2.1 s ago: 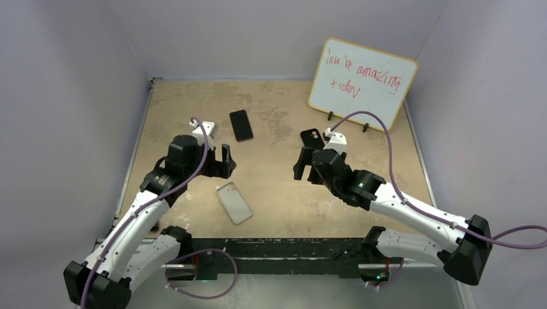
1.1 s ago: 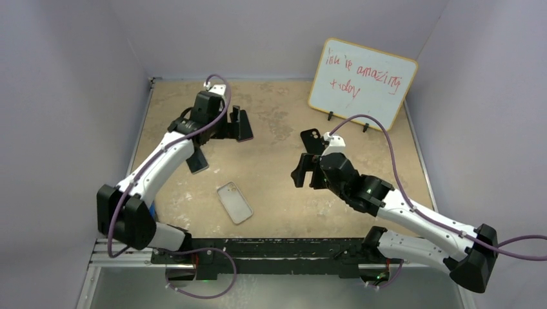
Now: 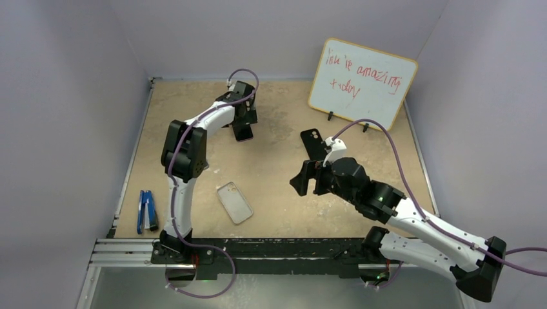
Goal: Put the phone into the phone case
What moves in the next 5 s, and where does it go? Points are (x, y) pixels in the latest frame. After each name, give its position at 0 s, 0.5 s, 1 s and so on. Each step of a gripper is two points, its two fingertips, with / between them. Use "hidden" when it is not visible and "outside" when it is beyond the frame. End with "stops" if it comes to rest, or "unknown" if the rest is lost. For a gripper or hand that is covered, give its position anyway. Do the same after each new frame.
black phone with purple edge: (241, 125) (241, 125) (241, 125) (240, 128) (240, 138) (250, 159) (260, 172) (265, 175) (266, 177) (269, 175) (279, 179)
robot's left gripper: (229, 125)/(249, 122) (229, 125)/(250, 122) (230, 123)/(249, 120) (232, 125)/(249, 122) (230, 138)/(247, 136) (243, 159)/(259, 156) (255, 171)/(269, 166) (258, 176)/(272, 170) (260, 176)/(274, 171) (254, 173)/(270, 168) (225, 181)/(242, 174)
robot's right gripper: (291, 180)/(313, 175) (292, 180)/(314, 175) (291, 178)/(313, 173) (292, 177)/(313, 173) (290, 176)/(311, 173) (284, 184)/(300, 185) (279, 182)/(290, 184) (271, 183)/(280, 185) (272, 186)/(274, 187) (274, 185)/(274, 185) (283, 187)/(284, 187)

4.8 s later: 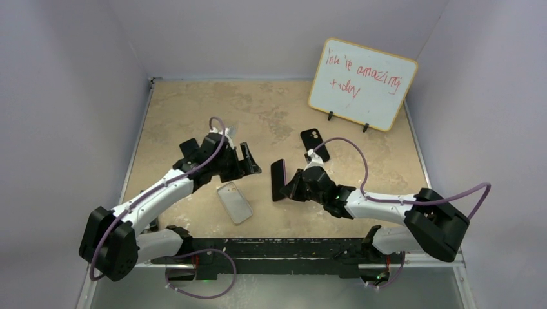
black phone with purple edge: (279, 180) (281, 176) (283, 177) (284, 175) (291, 177) (295, 178) (295, 180) (293, 183) (287, 187) (282, 190) (278, 192)
beige phone case: (234, 203) (234, 203) (234, 203) (235, 203) (246, 201) (258, 196) (271, 196) stops
robot's left gripper: (242, 176)/(259, 170) (214, 191)/(224, 186) (216, 199)/(223, 196) (218, 200)/(223, 198) (233, 194)/(233, 194) (247, 190)/(248, 190) (261, 186)/(262, 186) (264, 186)/(270, 186) (260, 184)/(262, 184) (259, 196)/(260, 196) (263, 198)/(264, 198)
robot's right gripper: (282, 189)/(282, 189) (284, 186)/(285, 186) (286, 187)/(286, 187) (287, 186)/(288, 186) (294, 188)/(294, 188) (299, 188)/(299, 188) (298, 191)/(299, 191) (297, 194)/(297, 194) (291, 196)/(292, 196) (286, 199)/(287, 199) (282, 202)/(283, 202)

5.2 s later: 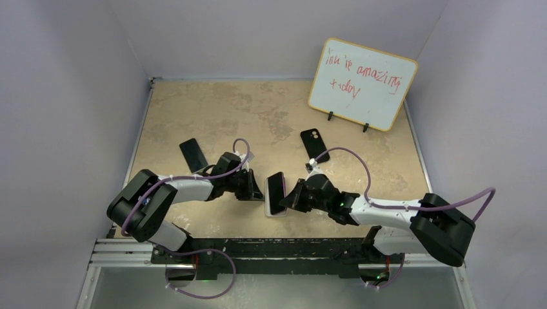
robot's left gripper: (264, 198)/(264, 198) (264, 198)/(265, 198) (265, 200)/(266, 200) (266, 200)/(266, 200) (266, 201)/(267, 201) (267, 201)/(268, 201) (265, 187)/(270, 187) (266, 185)/(270, 184) (267, 185)/(270, 185) (265, 180)/(269, 179) (261, 190)/(265, 189)
robot's right gripper: (281, 202)/(282, 203) (279, 202)/(284, 203) (282, 201)/(282, 201) (280, 202)/(281, 202) (282, 203)/(286, 204) (286, 202)/(288, 202) (285, 202)/(286, 202) (284, 204)/(289, 204) (284, 194)/(296, 194) (277, 192)/(295, 193) (273, 192)/(291, 193)

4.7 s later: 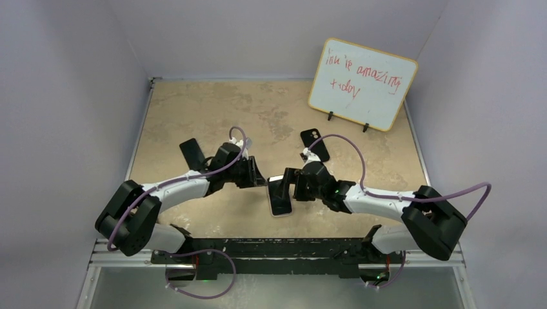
black phone with purple edge: (279, 195) (277, 196) (275, 196) (272, 196) (271, 196) (270, 196) (269, 196) (270, 197) (274, 190) (280, 179) (283, 177)
beige phone case: (279, 196) (277, 196) (275, 197) (272, 197) (271, 197) (270, 197) (269, 196) (270, 197) (274, 190) (280, 179) (283, 177)
robot's left gripper: (262, 183)/(266, 183) (262, 192)/(267, 191) (264, 193)/(269, 192) (262, 195)/(268, 194) (261, 197)/(267, 196) (260, 199)/(266, 197) (258, 199)/(264, 198) (259, 199)/(264, 198) (258, 195)/(267, 194) (267, 175)/(274, 177) (272, 175)/(276, 178)
robot's right gripper: (275, 192)/(293, 193) (270, 191)/(287, 193) (268, 190)/(284, 193) (266, 187)/(278, 190) (267, 189)/(275, 190) (267, 188)/(276, 190) (266, 188)/(273, 190) (271, 190)/(272, 190) (274, 190)/(275, 190) (286, 174)/(286, 174) (291, 175)/(291, 175)

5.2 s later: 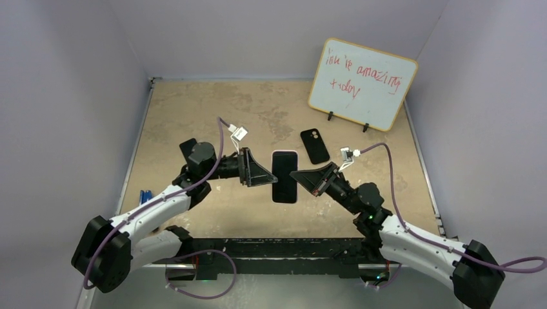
black phone with purple edge: (285, 177) (282, 177) (278, 178) (277, 175) (276, 174) (276, 177) (275, 185) (275, 191) (276, 191) (277, 196) (277, 202)
beige phone case: (285, 177) (282, 177) (278, 178) (277, 175) (276, 174) (276, 177) (275, 185) (275, 191) (276, 191) (277, 196) (277, 202)
robot's left gripper: (274, 175)/(277, 178) (277, 179)/(278, 180) (276, 180)/(277, 180) (275, 176)/(275, 176) (274, 174)/(274, 175) (272, 175)/(273, 176) (273, 186)/(273, 188) (272, 191)/(272, 193) (275, 190)/(275, 191) (273, 183)/(274, 189) (275, 179)/(275, 183)
robot's right gripper: (291, 172)/(291, 172) (286, 173)/(286, 173) (280, 176)/(283, 174) (279, 193)/(283, 189) (279, 196)/(280, 195) (279, 195)/(280, 195) (279, 184)/(286, 179) (275, 181)/(282, 174) (284, 176)/(284, 176) (283, 181)/(283, 180) (281, 188)/(282, 188)

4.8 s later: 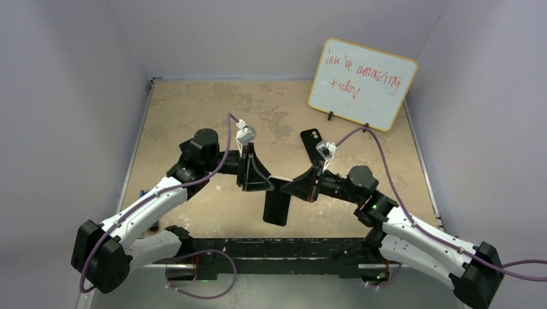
black phone with purple edge: (278, 201) (277, 203) (278, 195) (278, 190) (276, 190) (276, 191) (275, 192) (274, 190) (276, 185) (277, 177) (278, 174)
beige phone case: (278, 201) (277, 203) (278, 195) (278, 190) (276, 190) (276, 191) (275, 192) (274, 190) (276, 185) (277, 177) (278, 174)
robot's left gripper: (273, 178)/(274, 186) (274, 179)/(274, 181) (271, 173)/(274, 183) (272, 179)/(274, 189) (275, 185)/(275, 188) (274, 188)/(274, 190) (274, 190)/(274, 191) (274, 185)/(274, 186) (274, 182)/(275, 183) (276, 172)/(276, 173) (275, 171)/(276, 171)
robot's right gripper: (282, 186)/(282, 185) (281, 188)/(281, 187) (285, 179)/(285, 178) (285, 176)/(286, 176) (284, 175)/(284, 174) (285, 175)/(290, 170) (285, 176)/(290, 172) (288, 172)/(289, 172) (286, 177)/(297, 173) (281, 186)/(287, 184) (283, 188)/(284, 188)

